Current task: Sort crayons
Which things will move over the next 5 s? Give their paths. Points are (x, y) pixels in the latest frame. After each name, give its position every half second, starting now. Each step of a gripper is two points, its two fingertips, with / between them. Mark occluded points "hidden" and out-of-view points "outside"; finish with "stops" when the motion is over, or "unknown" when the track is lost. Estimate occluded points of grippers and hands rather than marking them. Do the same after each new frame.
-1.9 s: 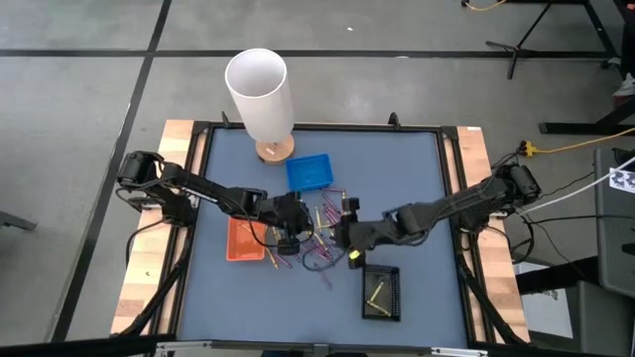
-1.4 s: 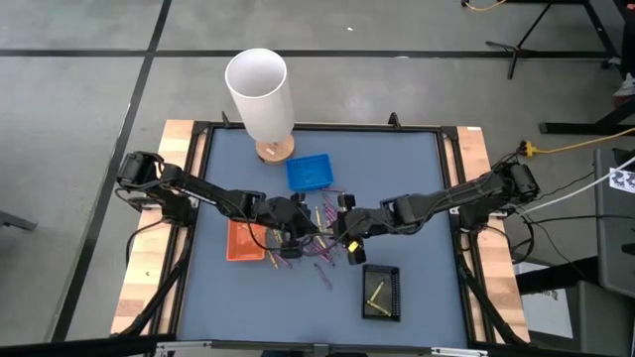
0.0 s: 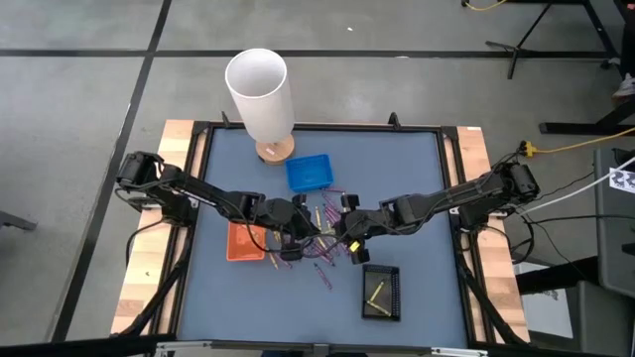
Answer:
yellow crayon: hidden hidden hidden (360, 266) (376, 286) stops
robot's left gripper: (321, 234)/(321, 234) (321, 234)/(321, 234) (320, 233)/(320, 239) (320, 232)/(319, 242) (320, 232)/(319, 242) (317, 236)/(315, 245) (294, 250)/(291, 258) (287, 260)/(282, 268) (287, 261)/(282, 269) stops
robot's right gripper: (334, 236)/(333, 228) (334, 233)/(333, 231) (337, 237)/(337, 235) (369, 273)/(369, 271) (380, 287)/(379, 285) (380, 287)/(380, 285) (378, 288)/(378, 280) stops

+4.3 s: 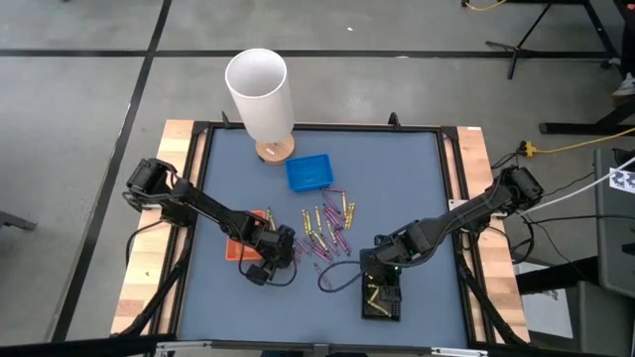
robot's left gripper: (286, 263)/(283, 268) (286, 265)/(286, 265) (292, 264)/(291, 264) (310, 246)/(309, 247) (319, 207)/(318, 208) (313, 174)/(313, 174) (318, 166)/(318, 169) stops
robot's right gripper: (375, 286)/(374, 276) (375, 285)/(374, 276) (375, 286)/(374, 276) (368, 289)/(367, 279) (366, 285)/(365, 275) (356, 267)/(357, 257) (348, 258)/(350, 248) (344, 241)/(347, 232) (343, 237)/(347, 228) (344, 241)/(348, 233) (344, 243)/(348, 235)

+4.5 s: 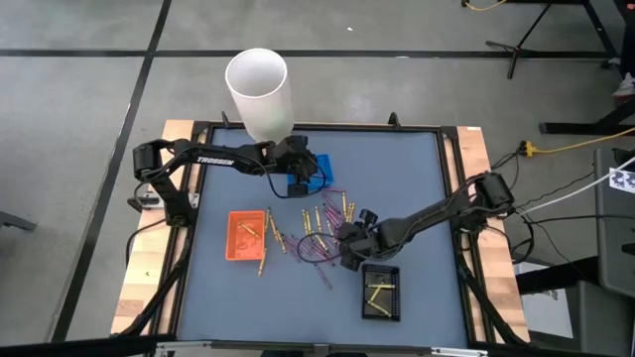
robot's left gripper: (318, 164)/(317, 172) (318, 164)/(317, 172) (318, 164)/(317, 172) (318, 164)/(317, 172) (318, 164)/(317, 172) (313, 163)/(313, 171) (292, 160)/(292, 169) (272, 185)/(271, 194) (271, 208)/(269, 217) (266, 230)/(264, 238) (258, 251)/(259, 259)
robot's right gripper: (344, 241)/(348, 233) (344, 243)/(348, 235) (344, 246)/(348, 238) (344, 246)/(347, 239) (346, 243)/(346, 242) (340, 240)/(341, 239) (334, 228)/(334, 227) (331, 197)/(331, 196) (318, 171)/(319, 170) (317, 170)/(319, 164) (317, 171)/(319, 164)

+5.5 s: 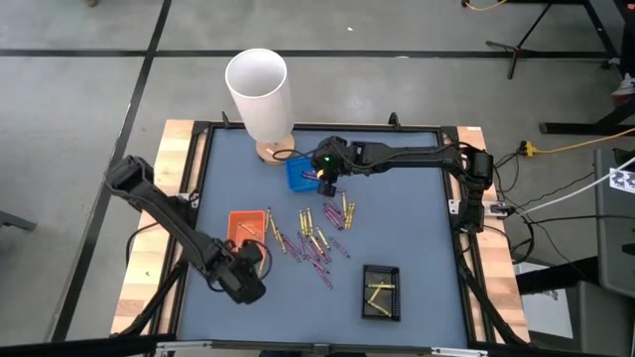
robot's left gripper: (250, 272)/(255, 279) (254, 268)/(260, 274) (260, 264)/(266, 269) (255, 265)/(261, 270) (262, 266)/(268, 271) (261, 267)/(267, 271) (263, 269)/(265, 271) (263, 270)/(264, 271) (266, 265)/(266, 265) (242, 234)/(242, 235) (242, 228)/(243, 229)

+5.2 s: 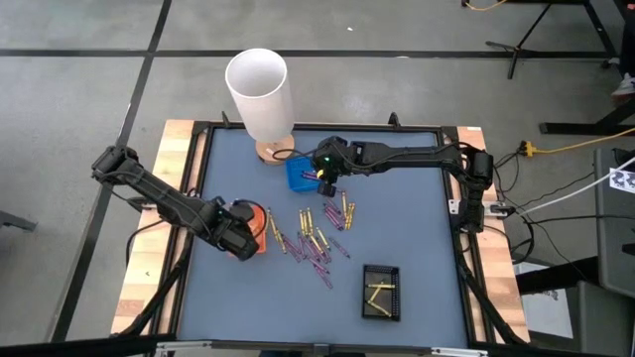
purple crayon: (333, 189) hidden hidden (333, 189) (333, 189) (333, 189) (333, 189) (333, 189) (334, 182) (326, 172) (315, 170)
robot's left gripper: (241, 227)/(244, 231) (246, 216)/(250, 224) (254, 216)/(258, 224) (255, 213)/(259, 221) stops
robot's right gripper: (317, 171)/(319, 164) (316, 190)/(318, 183) (336, 201)/(337, 194) (341, 192)/(342, 186) (337, 193)/(338, 187) (338, 194)/(339, 188) (339, 192)/(339, 191) (339, 192)/(339, 191) (347, 189)/(347, 187) (339, 171)/(339, 169) (314, 165)/(314, 163)

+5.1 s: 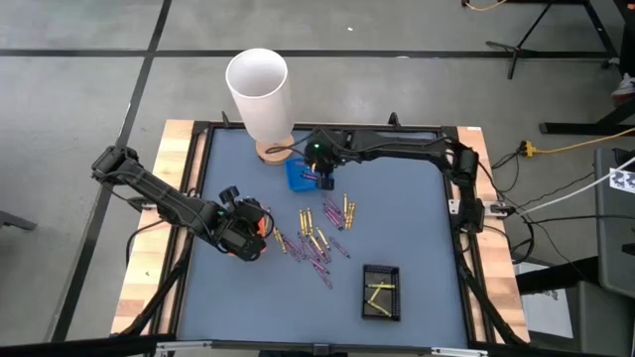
robot's left gripper: (257, 210)/(261, 218) (258, 210)/(262, 217) (259, 206)/(263, 214) (270, 209)/(273, 217) (279, 207)/(281, 216) (282, 205)/(284, 214) stops
robot's right gripper: (313, 167)/(313, 166) (314, 172)/(315, 168) (319, 173)/(320, 167) (340, 181)/(341, 175) (356, 196)/(356, 189) (362, 205)/(362, 199) (353, 215)/(351, 209) stops

